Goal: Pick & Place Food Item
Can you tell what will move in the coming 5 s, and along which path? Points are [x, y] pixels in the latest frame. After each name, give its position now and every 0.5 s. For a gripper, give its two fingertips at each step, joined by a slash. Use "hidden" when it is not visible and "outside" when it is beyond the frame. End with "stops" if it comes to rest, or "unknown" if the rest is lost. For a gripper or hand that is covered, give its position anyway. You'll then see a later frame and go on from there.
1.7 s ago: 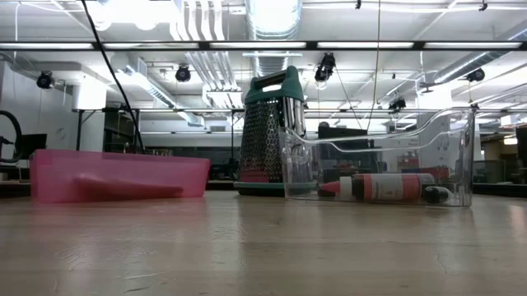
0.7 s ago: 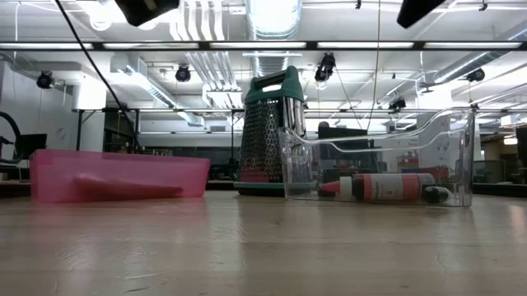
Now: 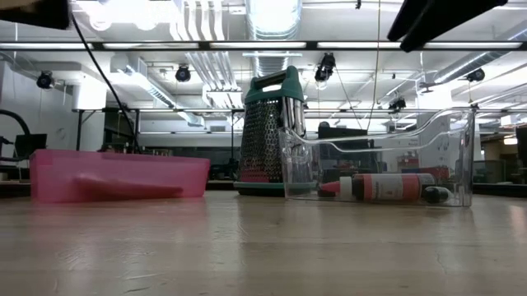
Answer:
large bread loaf: hidden hidden hidden hidden hidden hidden hidden [12, 136] [22, 132] [23, 131] [26, 128]
robot's right gripper: [400, 51]/[389, 43] [396, 54]/[385, 43] [396, 54]/[385, 43] [396, 54]/[385, 44] [396, 54]/[385, 44] [394, 53]/[383, 43] [394, 52]/[382, 43] [391, 50]/[381, 42] [391, 50]/[381, 42] [389, 48]/[379, 41] [388, 47]/[378, 40]

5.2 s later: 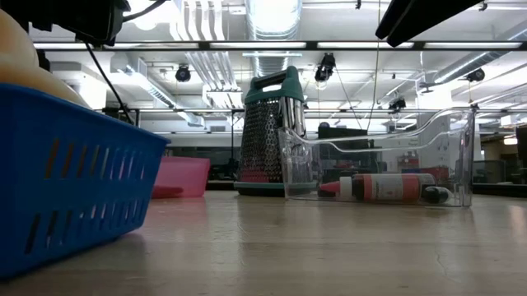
robot's left gripper: outside outside outside [110, 25]/outside [179, 12]/outside outside [198, 1]/outside [200, 1]/outside [200, 0]/outside outside outside
robot's right gripper: [387, 46]/[377, 39] [386, 46]/[377, 39] [386, 45]/[376, 39] [383, 43]/[374, 37] [382, 41]/[373, 36] [380, 40]/[372, 36] [380, 40]/[372, 36] [380, 40]/[372, 36] [365, 27]/[361, 28] [338, 8]/[343, 17] [324, 22]/[332, 23]

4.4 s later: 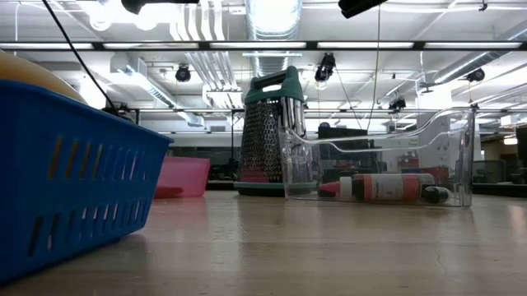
robot's left gripper: outside outside outside outside [151, 1]/[151, 0] [155, 7]/[155, 6] [157, 45]/[157, 45] [141, 73]/[141, 73] [135, 78]/[135, 78] [132, 90]/[132, 90] [130, 102]/[130, 102]
robot's right gripper: [341, 10]/[344, 16] [328, 21]/[335, 25] [335, 38]/[335, 38] outside outside [400, 29]/[400, 29] [374, 67]/[374, 67] [378, 82]/[378, 82] [397, 81]/[397, 81] [412, 71]/[412, 71] [412, 74]/[412, 74]

